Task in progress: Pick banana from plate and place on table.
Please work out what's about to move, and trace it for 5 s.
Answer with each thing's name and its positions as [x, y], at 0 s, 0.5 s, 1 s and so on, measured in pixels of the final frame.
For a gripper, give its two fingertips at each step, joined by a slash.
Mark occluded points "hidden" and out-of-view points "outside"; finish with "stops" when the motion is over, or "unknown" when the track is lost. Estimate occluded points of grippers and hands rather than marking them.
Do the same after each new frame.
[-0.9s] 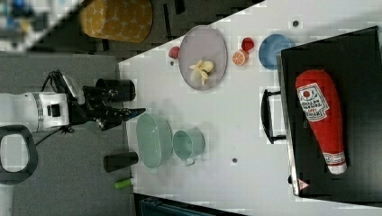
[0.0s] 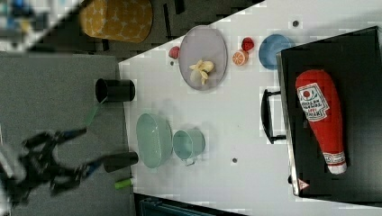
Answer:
peeled yellow toy banana: [203, 69] [203, 69] [203, 69] [203, 69] [203, 67] [202, 65] [202, 63] [178, 65] [160, 72] [176, 108] [194, 123]
black robot gripper: [86, 130]/[104, 160] [134, 100]/[149, 121] [168, 77]/[182, 92] [183, 63]/[197, 80] [189, 61]/[201, 74] [192, 62]/[202, 71] [196, 63]/[203, 68] [172, 65]/[180, 71] [154, 73]/[162, 80] [169, 107]/[177, 115] [172, 116]/[181, 129]

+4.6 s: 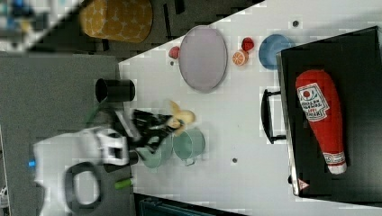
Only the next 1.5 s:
peeled yellow toy banana: [180, 118] [199, 124] [218, 130] [237, 136]
black robot gripper: [174, 116]/[181, 125] [171, 116]/[181, 130] [169, 115]/[180, 134] [167, 115]/[180, 139]

